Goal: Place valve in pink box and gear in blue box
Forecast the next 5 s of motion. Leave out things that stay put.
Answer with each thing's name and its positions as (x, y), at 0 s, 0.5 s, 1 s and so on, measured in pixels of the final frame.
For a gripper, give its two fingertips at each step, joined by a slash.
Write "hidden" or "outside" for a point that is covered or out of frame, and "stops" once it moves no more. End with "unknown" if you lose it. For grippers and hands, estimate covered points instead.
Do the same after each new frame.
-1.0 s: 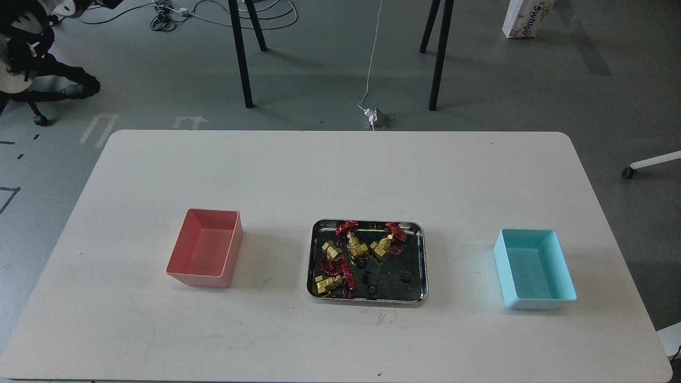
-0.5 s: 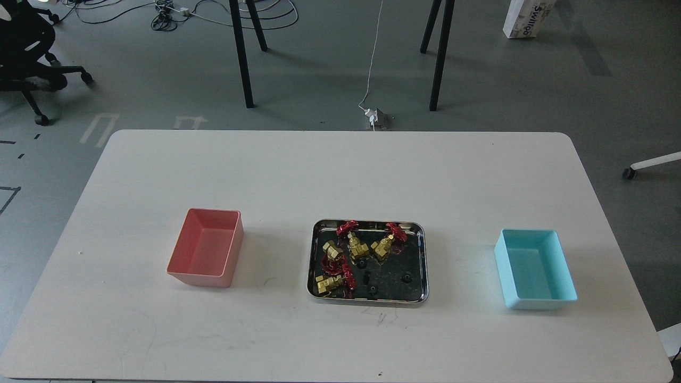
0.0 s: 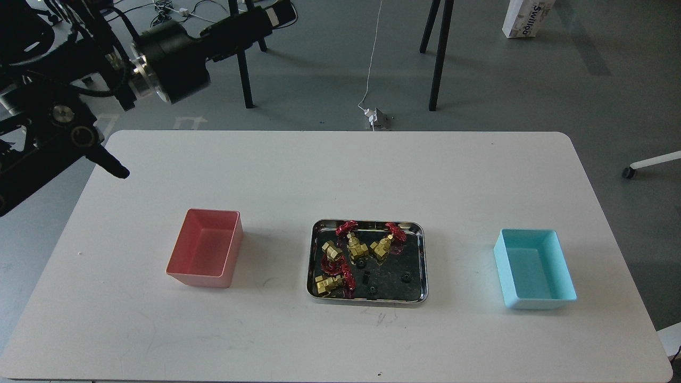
brass valve with red handwheel: (332, 257) (333, 261) (333, 259) (333, 256) (334, 256) (287, 210) (202, 202) (198, 228) (204, 262) stops
robot's left gripper: (279, 15)/(254, 26) (345, 212)/(315, 181) (351, 248)/(322, 222) (350, 254)/(324, 232) (340, 246)/(335, 242) (326, 193)/(322, 191) (200, 188)/(195, 186) (202, 215)/(181, 208) (216, 222)/(182, 212) outside/(140, 6) outside
robot's right gripper: outside outside outside outside outside outside outside outside outside (461, 28)/(489, 59) (427, 255)/(461, 237)

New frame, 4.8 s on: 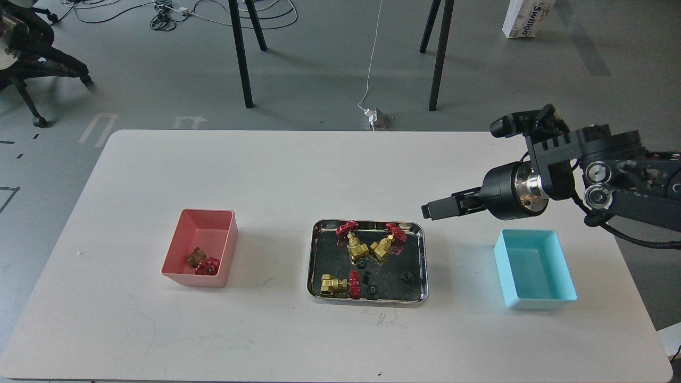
small black gear: (406, 277) (406, 277) hidden hidden hidden (401, 290) (428, 233) (509, 228) (523, 253) hidden hidden
robot's right gripper: (423, 219)/(460, 209) (412, 279)/(438, 252) (380, 289)/(399, 260) (387, 287)/(405, 261) (393, 290)/(410, 265) (401, 280)/(405, 274) (395, 223)/(397, 221) (534, 229)/(538, 228) (522, 242)/(554, 234) (486, 86)/(514, 108) unknown

